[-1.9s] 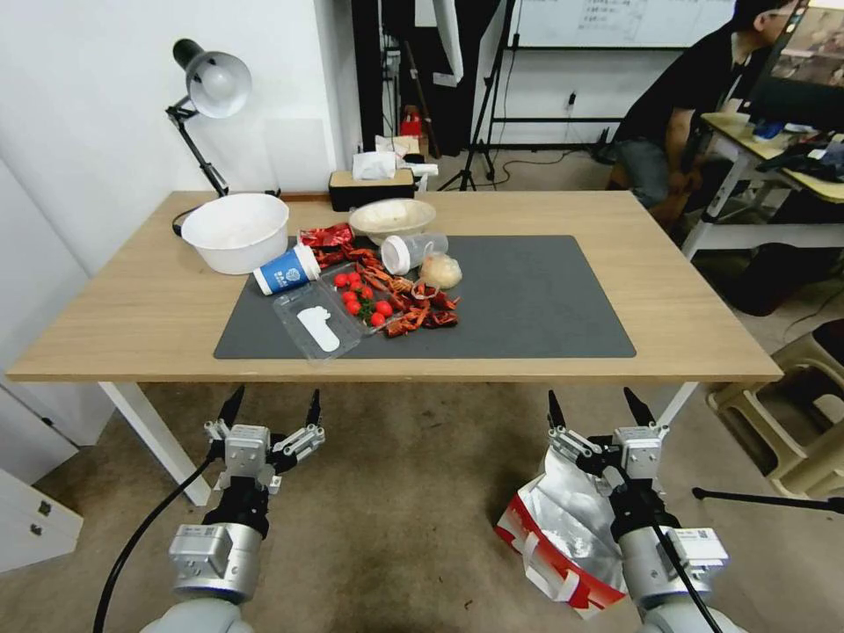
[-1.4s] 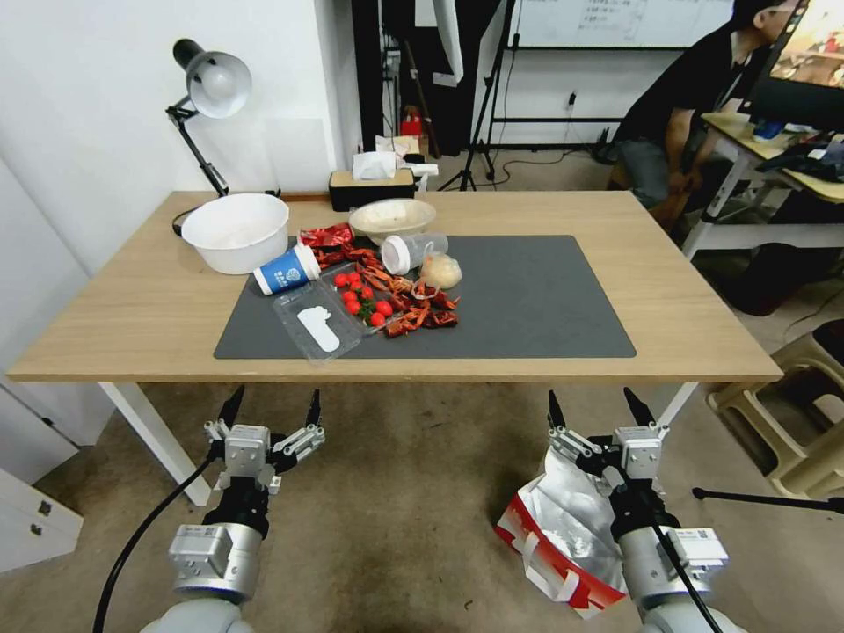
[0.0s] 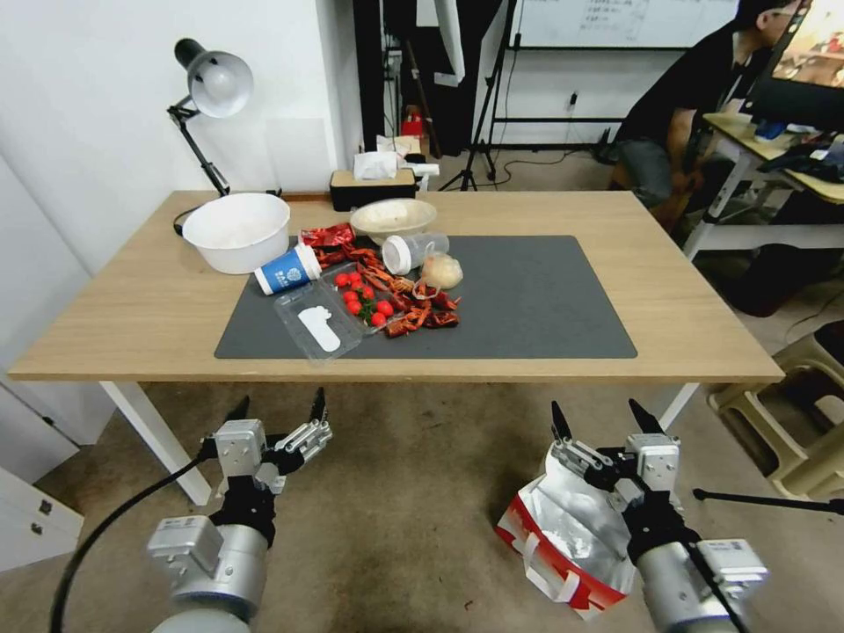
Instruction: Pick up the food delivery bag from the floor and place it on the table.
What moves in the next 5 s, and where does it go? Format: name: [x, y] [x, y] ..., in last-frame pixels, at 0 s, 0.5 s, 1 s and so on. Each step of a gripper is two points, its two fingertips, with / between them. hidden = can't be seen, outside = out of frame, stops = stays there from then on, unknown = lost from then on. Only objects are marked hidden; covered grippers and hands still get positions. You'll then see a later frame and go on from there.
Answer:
red and white delivery bag: [579, 531] [579, 531] [579, 531] [581, 529] [583, 526] [586, 523] [589, 520] [592, 517] [595, 514] [598, 511] [601, 508]
robot's left gripper: [251, 396]/[323, 389] [260, 419]/[329, 402] [256, 418]/[324, 400] [249, 413]/[318, 396] [252, 414]/[322, 399] stops
robot's right gripper: [630, 401]/[556, 403] [623, 424]/[550, 426] [623, 424]/[550, 426] [623, 423]/[550, 425] [625, 423]/[552, 424] [623, 413]/[551, 415] stops

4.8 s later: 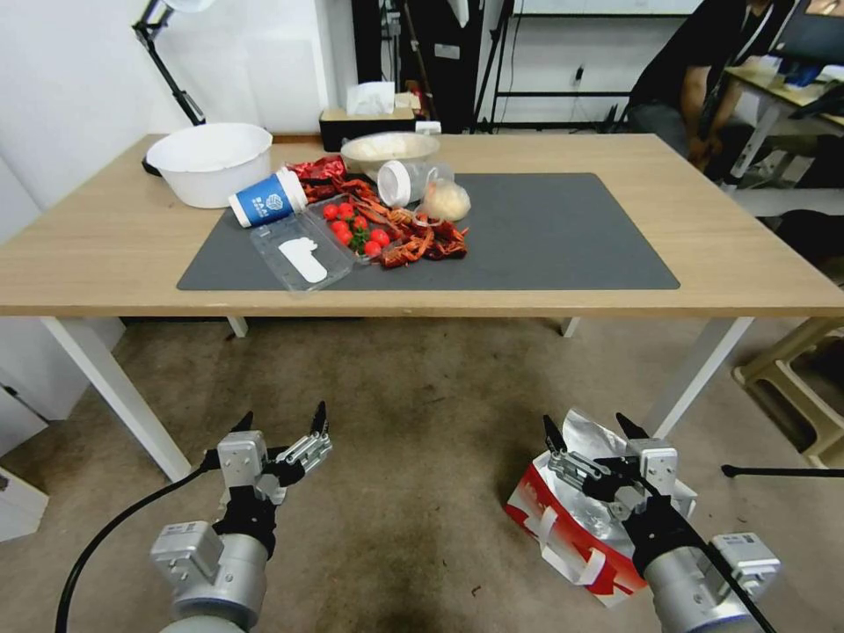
red and white delivery bag: [600, 509] [603, 506] [607, 502] [611, 498] [615, 495] [618, 491] [622, 487] [626, 482] [631, 478] [637, 473] [638, 472]

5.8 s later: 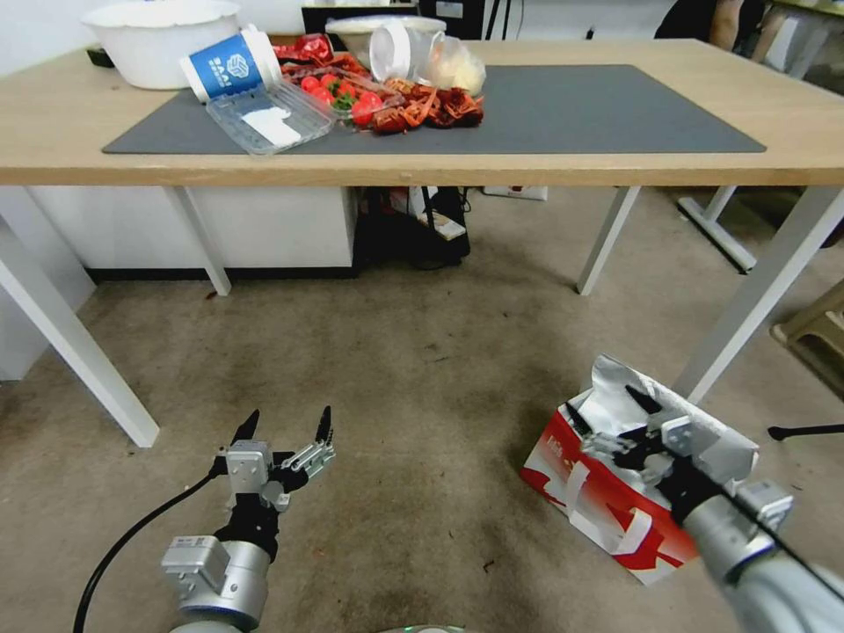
red and white delivery bag: [638, 472] [638, 472] [638, 472] [638, 472] [638, 472] [638, 472] [638, 471] [638, 480] [618, 484] [601, 490] [595, 500]
robot's left gripper: [264, 412]/[331, 408] [258, 418]/[327, 413] [255, 424]/[324, 417] [251, 426]/[320, 418] [250, 425]/[318, 417] [249, 425]/[317, 417] [247, 425]/[314, 417] [246, 423]/[314, 414] [242, 414]/[311, 407] [238, 412]/[308, 403] [235, 408]/[306, 399]
robot's right gripper: [621, 391]/[561, 405] [663, 354]/[621, 386] [673, 341]/[637, 376] [639, 346]/[612, 381] [626, 356]/[607, 387] [614, 367]/[606, 379] [604, 378]/[604, 378] [600, 381]/[600, 381] [587, 377]/[587, 377] [585, 379]/[585, 379] [605, 379]/[605, 379]

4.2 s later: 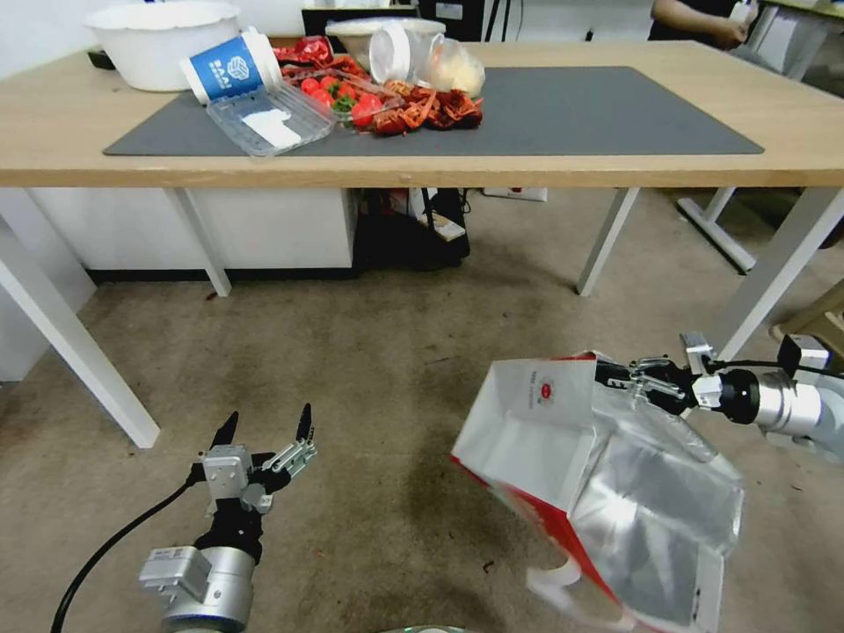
red and white delivery bag: [604, 484] [598, 494] [593, 504] [587, 514] [580, 527] [582, 530] [583, 531] [583, 527] stops
robot's right gripper: [585, 371]/[585, 371] [591, 381]/[591, 381] [610, 383]/[610, 383] [615, 388]/[616, 388] [616, 389]/[617, 389] [615, 403]/[615, 404] [625, 411]/[625, 411] [624, 408]/[624, 409] [625, 405]/[625, 405] stops

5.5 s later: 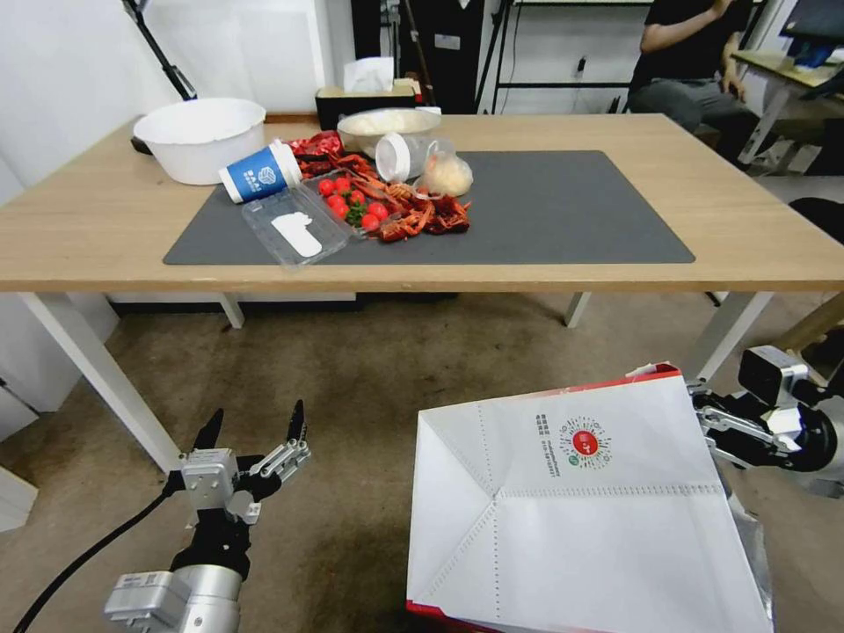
red and white delivery bag: [584, 522] [586, 524] [587, 524] [586, 523] [584, 522] [582, 521] [581, 520] [579, 520] [578, 520] [578, 520] [588, 495]

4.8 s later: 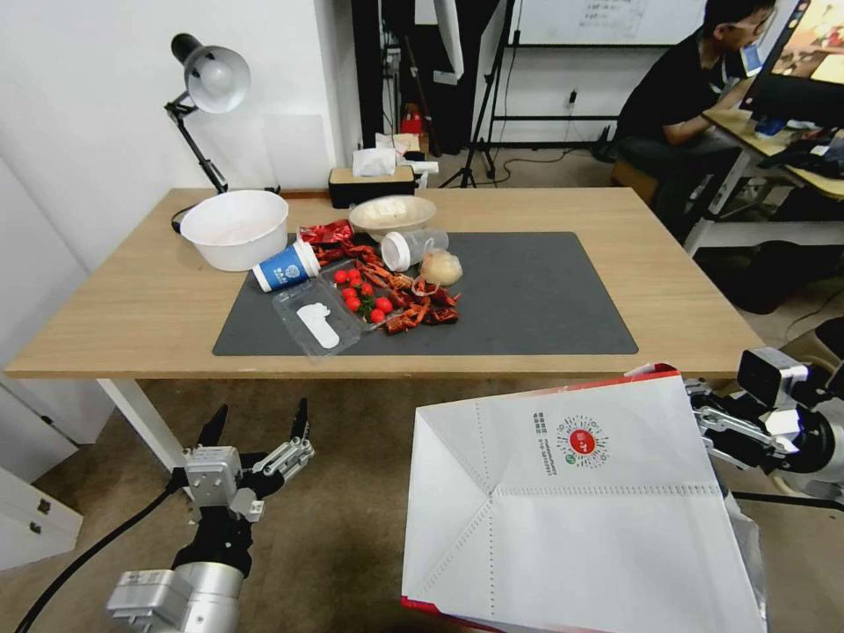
red and white delivery bag: [579, 521] [602, 455] [626, 389] [644, 329] [655, 279] [666, 229] [669, 229] [672, 228] [664, 223] [647, 222] [644, 222]
robot's right gripper: [626, 400]/[626, 401] [628, 394]/[629, 394] [677, 293]/[677, 293] [762, 106]/[762, 106] [767, 104]/[767, 104] [748, 150]/[748, 149] [753, 147]/[753, 147] [757, 148]/[756, 147] [777, 150]/[762, 127] [786, 157]/[751, 130] [777, 157]/[743, 130]

